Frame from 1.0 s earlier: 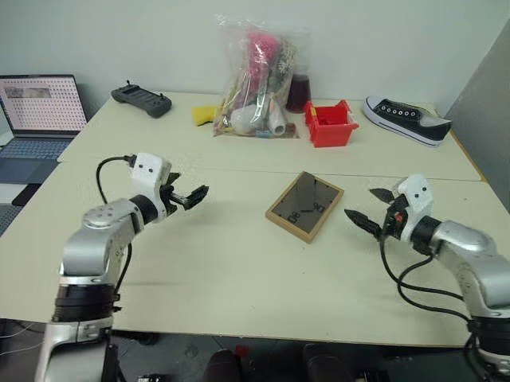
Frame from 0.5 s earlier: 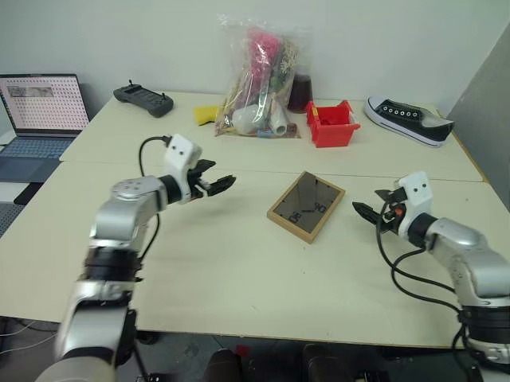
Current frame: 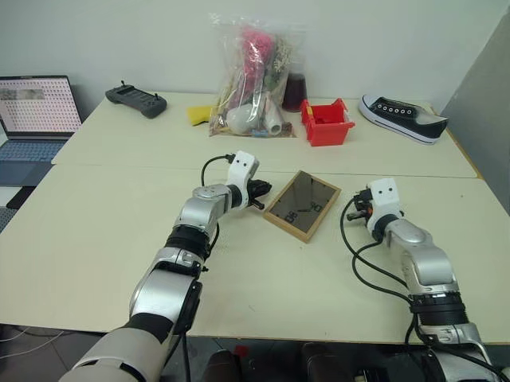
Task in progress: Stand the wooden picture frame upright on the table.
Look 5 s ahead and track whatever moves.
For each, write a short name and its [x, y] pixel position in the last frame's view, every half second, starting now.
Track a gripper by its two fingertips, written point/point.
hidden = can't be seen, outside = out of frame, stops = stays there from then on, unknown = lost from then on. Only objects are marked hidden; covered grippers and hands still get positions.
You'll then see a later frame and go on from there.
wooden picture frame: [302, 206] [296, 206] [288, 219] [281, 230] [270, 231] [258, 232] [262, 218] [270, 184] [272, 189] [275, 196] [287, 195]
left gripper: [272, 186]/[266, 183] [273, 199]/[269, 197] [256, 226]/[253, 225] [238, 251]/[235, 251] [255, 252]/[248, 259] [267, 252]/[258, 265] [269, 244]/[262, 251] [273, 219]/[266, 225] [273, 224]/[266, 231] [274, 232]/[267, 237] [285, 227]/[277, 233]
right gripper: [351, 201]/[358, 195] [324, 201]/[328, 196] [320, 212]/[324, 208] [320, 221]/[324, 219] [300, 225]/[302, 223] [287, 230]/[290, 227] [291, 216]/[296, 211] [283, 181]/[295, 166] [283, 189]/[293, 170] [284, 203]/[294, 178] [325, 178]/[336, 166]

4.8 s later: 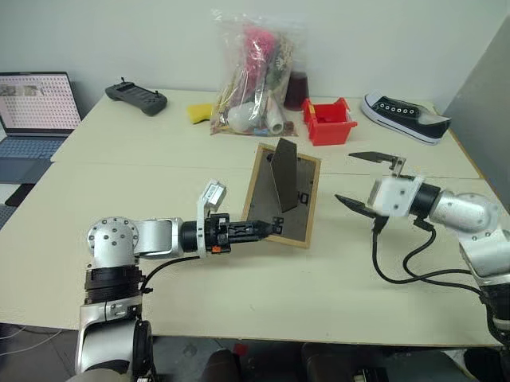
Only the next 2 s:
wooden picture frame: [281, 196] [296, 194] [303, 191] [317, 173] [307, 178]
left gripper: [279, 228]/[272, 234] [293, 226]/[284, 232] [288, 220]/[282, 228] [270, 210]/[255, 206] [256, 219]/[236, 201]
right gripper: [335, 195]/[348, 154] [310, 152]/[317, 185] [317, 161]/[321, 178] [317, 177]/[324, 177] [300, 202]/[311, 195]

